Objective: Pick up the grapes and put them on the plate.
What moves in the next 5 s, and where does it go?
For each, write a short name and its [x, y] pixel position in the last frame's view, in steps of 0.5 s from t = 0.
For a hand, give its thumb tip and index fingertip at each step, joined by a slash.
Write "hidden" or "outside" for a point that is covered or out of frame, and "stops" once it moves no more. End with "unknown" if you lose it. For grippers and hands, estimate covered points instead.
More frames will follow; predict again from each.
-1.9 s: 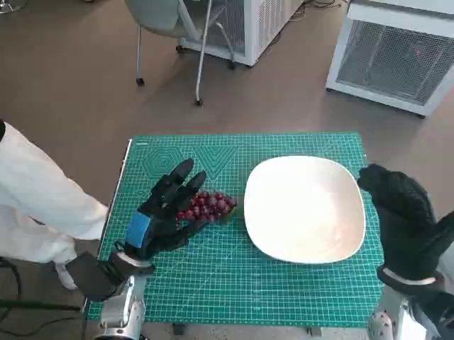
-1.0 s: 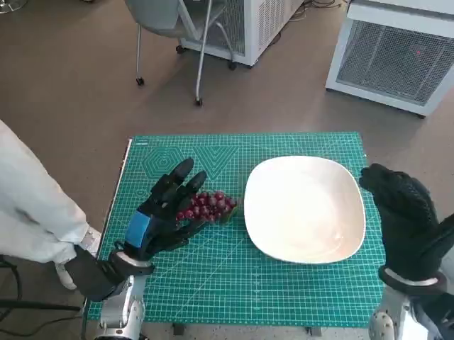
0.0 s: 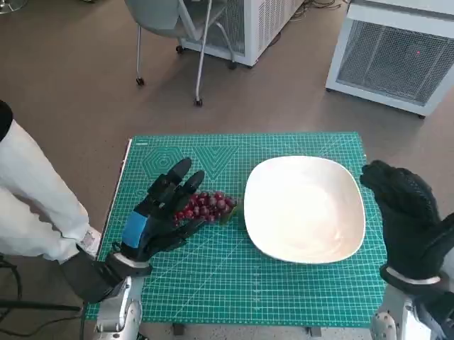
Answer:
left robot hand: [203, 220]/[189, 159] [200, 221]/[193, 159] [202, 226]/[204, 164] [203, 230]/[214, 168] [205, 228]/[220, 169] [206, 225]/[221, 176] [206, 221]/[220, 184] [206, 217]/[218, 187] [207, 214]/[217, 186] [207, 211]/[216, 183] [208, 208]/[216, 181]

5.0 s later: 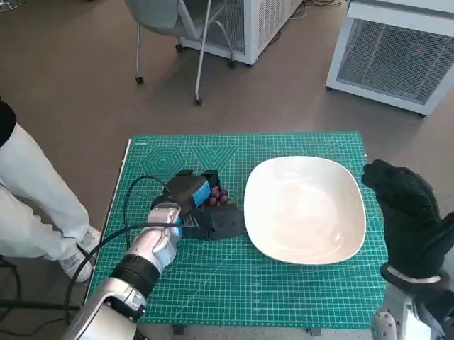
bunch of red grapes: [199, 201] [198, 191] [198, 180] [200, 166] [206, 165] [246, 178] [302, 185] [319, 189] [319, 191] [316, 194] [313, 200]
left robot hand: [208, 208]/[216, 181] [208, 198]/[216, 169] [209, 187]/[216, 157] [211, 173]/[221, 141] [214, 173]/[228, 140] [252, 186]/[264, 153] [306, 195]/[322, 160] [322, 198]/[341, 163] [321, 201]/[341, 164] [316, 201]/[335, 158] [307, 196]/[323, 141]
right robot hand: [453, 217]/[375, 163] [453, 217]/[376, 163] [453, 217]/[376, 162] [453, 216]/[375, 162] [453, 216]/[375, 162] [453, 217]/[375, 162] [453, 221]/[380, 165] [453, 224]/[383, 167] stops

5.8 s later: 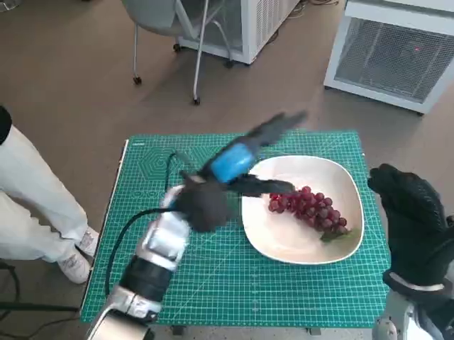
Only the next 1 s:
left robot hand: [293, 188]/[305, 114] [232, 187]/[238, 115] [198, 198]/[201, 127]

